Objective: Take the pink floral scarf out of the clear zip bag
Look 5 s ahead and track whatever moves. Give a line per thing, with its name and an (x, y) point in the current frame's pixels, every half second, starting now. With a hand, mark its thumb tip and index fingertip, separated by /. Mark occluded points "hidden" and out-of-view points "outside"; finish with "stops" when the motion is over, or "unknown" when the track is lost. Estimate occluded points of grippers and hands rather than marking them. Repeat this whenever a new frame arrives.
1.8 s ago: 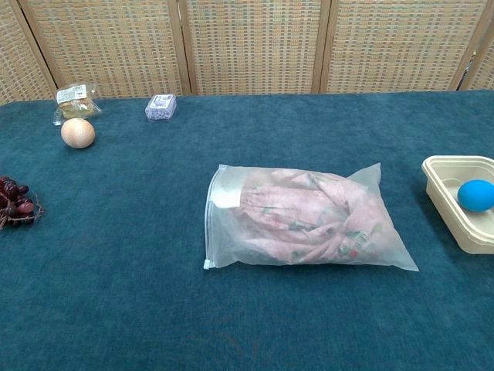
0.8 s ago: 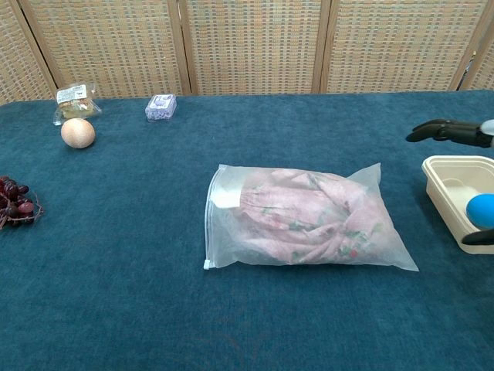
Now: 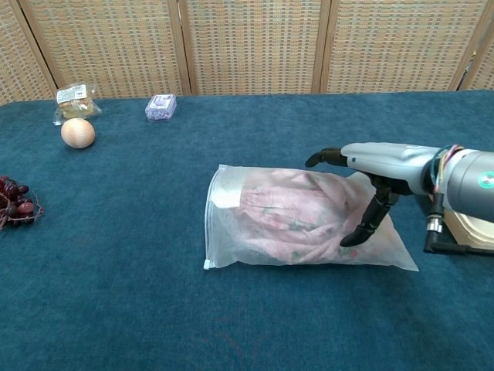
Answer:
clear zip bag: (304, 218) (304, 221) (303, 211) (280, 190) (239, 159) (224, 145) (223, 140) (228, 141) (228, 141) (220, 166) (210, 188)
pink floral scarf: (307, 216) (309, 220) (303, 209) (280, 191) (243, 162) (231, 149) (229, 144) (233, 144) (234, 143) (219, 165) (205, 183)
left robot hand: outside outside outside outside (81, 146)/(110, 99) (121, 154)/(152, 95) (139, 157)/(173, 97) (155, 165)/(190, 112) (153, 161)/(184, 114) (150, 169)/(176, 129) (140, 178)/(162, 145)
right robot hand: (341, 243)/(306, 165) (337, 254)/(306, 175) (330, 223)/(310, 183) (310, 198)/(289, 162) (273, 168)/(254, 130) (261, 158)/(241, 117) (257, 152)/(238, 112) (255, 148)/(240, 107) (258, 147)/(242, 107) (289, 186)/(253, 120) (337, 218)/(283, 135)

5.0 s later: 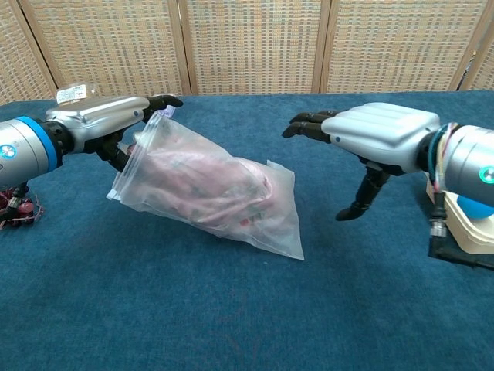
clear zip bag: (210, 188) (211, 179) (218, 176) (220, 178) (221, 179) (222, 179) (220, 178) (218, 178) (218, 177) (234, 157) (289, 151)
pink floral scarf: (205, 183) (207, 175) (215, 174) (217, 176) (217, 176) (218, 176) (216, 176) (214, 175) (211, 172) (163, 126) (119, 140)
left robot hand: (140, 178)/(162, 145) (146, 161)/(169, 128) (160, 155)/(184, 125) (162, 158)/(186, 128) (161, 159)/(185, 129) (161, 159)/(184, 129) (157, 157)/(181, 127) (154, 157)/(178, 127) (149, 153)/(174, 123) (101, 105)/(125, 71) (42, 86)/(63, 50)
right robot hand: (337, 218)/(283, 135) (382, 237)/(301, 186) (316, 249)/(247, 244) (285, 247)/(226, 249) (272, 244)/(225, 244) (262, 243)/(230, 241) (261, 243)/(240, 241) (260, 241)/(248, 239) (261, 239)/(251, 237) (292, 210)/(279, 210) (359, 187)/(336, 179)

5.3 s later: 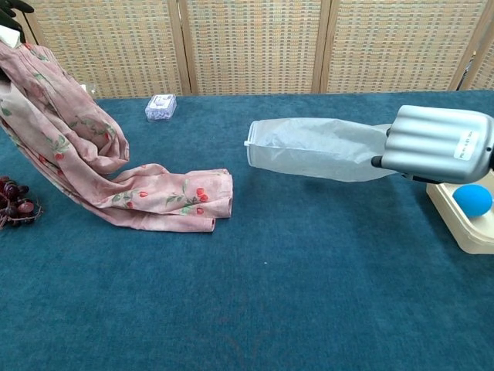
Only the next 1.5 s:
clear zip bag: (328, 150) (335, 145) (331, 156) (330, 175)
pink floral scarf: (94, 158) (101, 174) (111, 188) (111, 189)
left robot hand: (8, 80)/(25, 45) (2, 91)/(21, 57) outside outside
right robot hand: (403, 175)/(374, 162) (435, 168)/(386, 137) (471, 169)/(388, 111) outside

